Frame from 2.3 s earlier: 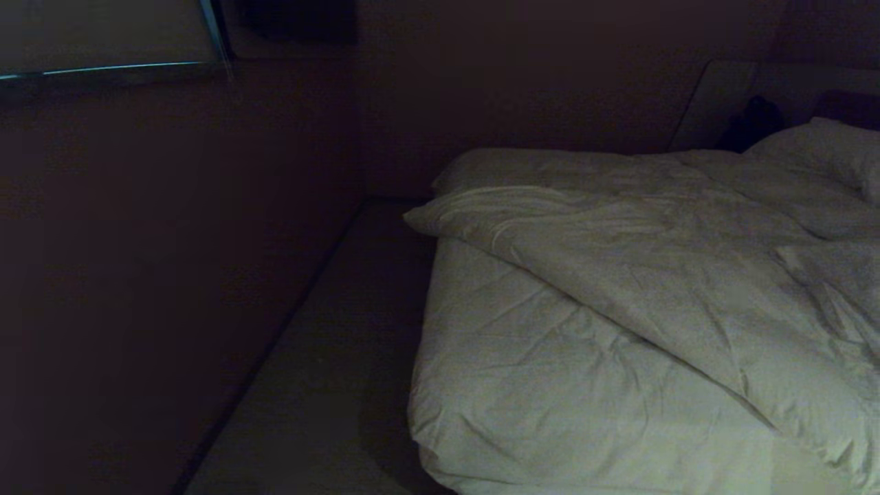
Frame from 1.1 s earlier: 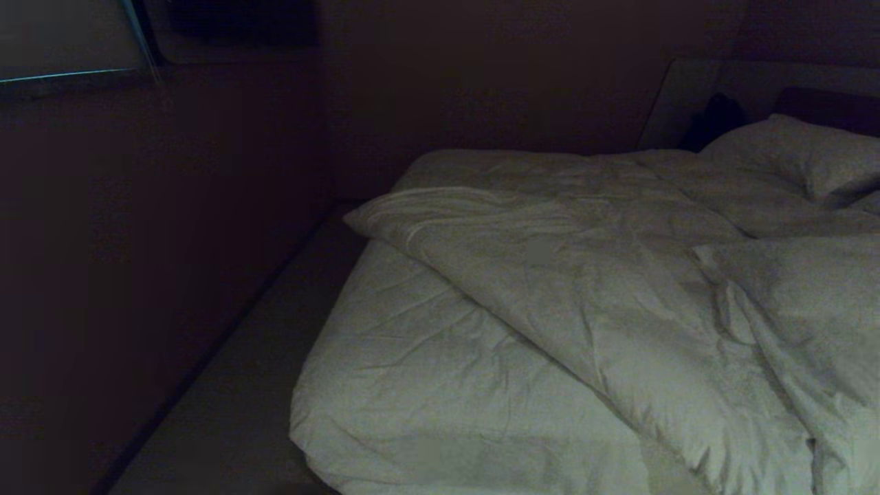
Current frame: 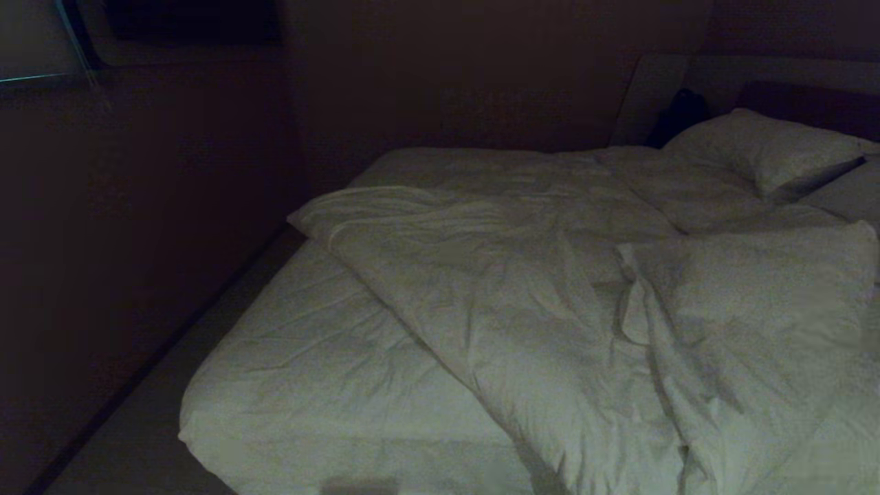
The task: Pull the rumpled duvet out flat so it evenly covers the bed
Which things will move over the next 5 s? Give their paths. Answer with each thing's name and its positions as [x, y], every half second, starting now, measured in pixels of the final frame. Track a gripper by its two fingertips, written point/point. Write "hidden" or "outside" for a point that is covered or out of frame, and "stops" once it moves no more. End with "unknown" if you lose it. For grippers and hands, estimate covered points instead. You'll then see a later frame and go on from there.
flat beige strip: hidden [872, 366] [836, 379] [789, 385] [737, 388] [703, 390] [693, 391] [693, 391] [693, 391] [693, 390] [686, 381]
black tape roll: hidden [869, 374] [831, 378] [784, 380] [732, 383] [698, 384] [689, 385] [689, 385] [689, 385] [688, 384] [682, 375]

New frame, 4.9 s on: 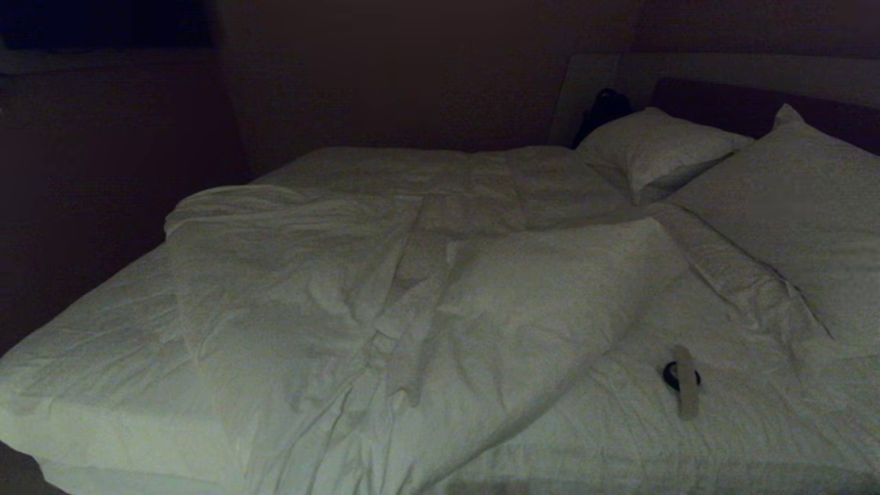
robot's right gripper: outside outside outside outside outside outside outside outside outside [820, 424]/[820, 424] [759, 416]/[759, 416]

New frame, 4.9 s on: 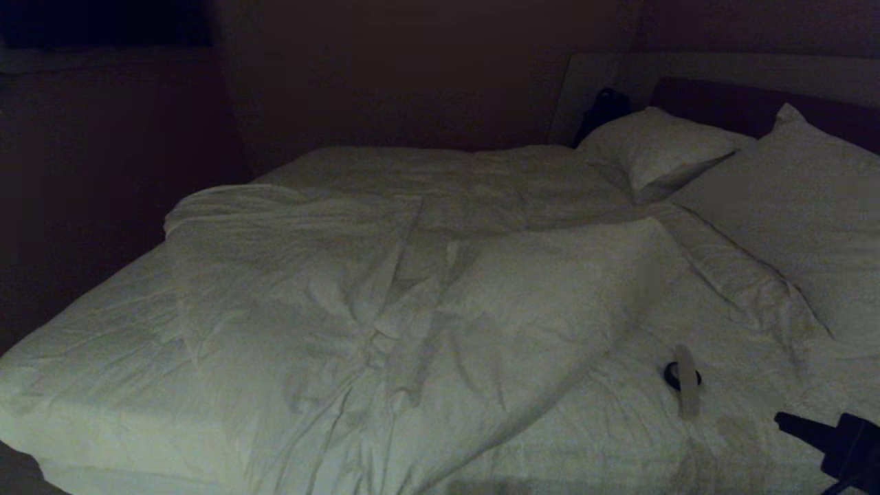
robot's right gripper: [766, 414]/[766, 414] [726, 438]/[726, 438] [714, 426]/[715, 426] [713, 411]/[723, 417] [695, 408]/[738, 432] [684, 393]/[739, 421] [673, 396]/[730, 426] [669, 382]/[717, 415] [646, 378]/[684, 408] [648, 381]/[683, 412] [658, 377]/[694, 409]

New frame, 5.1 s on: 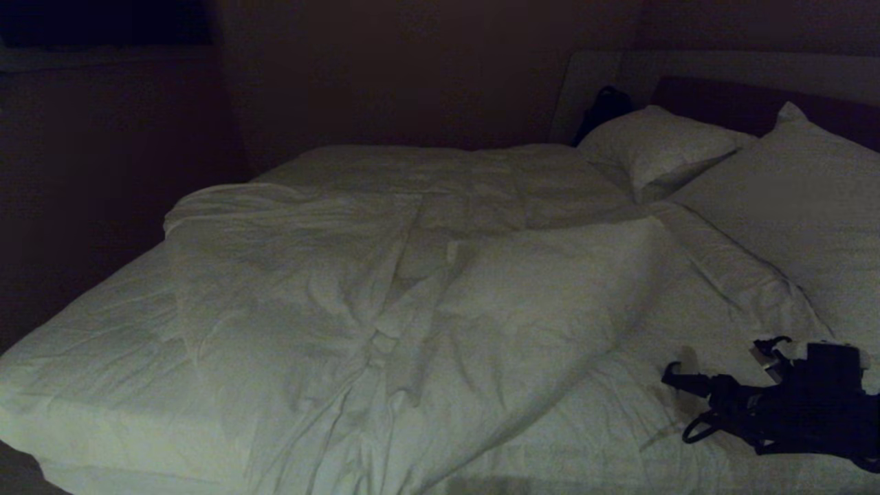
flat beige strip: [686, 381] [686, 381] [686, 381] [686, 381] [686, 381] [686, 380] [686, 379] [685, 377] [682, 377] [668, 373] [668, 373]
robot's right gripper: [658, 376]/[694, 408] [657, 373]/[692, 405] [656, 371]/[691, 403] [655, 370]/[690, 402] [652, 367]/[688, 399] [650, 367]/[686, 398] [648, 365]/[684, 396] [645, 364]/[681, 395] [652, 371]/[674, 389] [663, 379]/[663, 379] [664, 378]/[664, 378]

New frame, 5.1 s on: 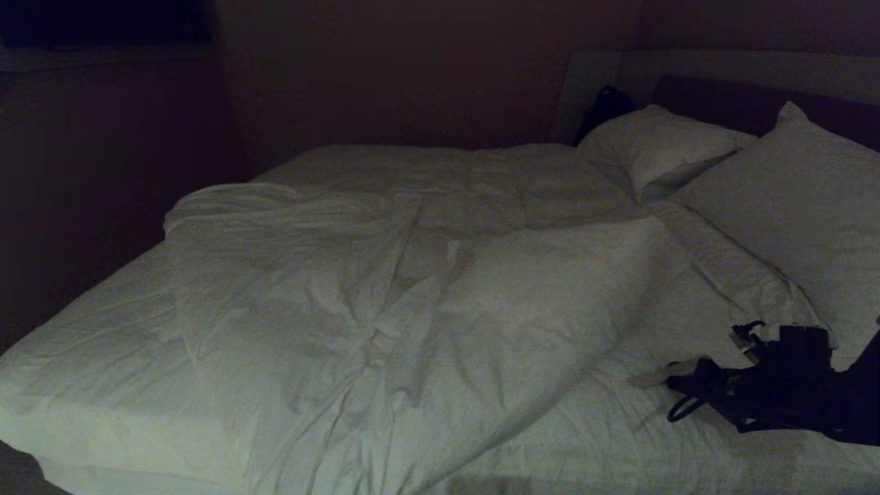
robot's right gripper: [663, 377]/[663, 377] [657, 360]/[657, 360] [680, 315]/[680, 315] [672, 306]/[672, 306] [664, 361]/[664, 361] [656, 370]/[675, 384] [638, 356]/[677, 386] [630, 353]/[676, 388] stops

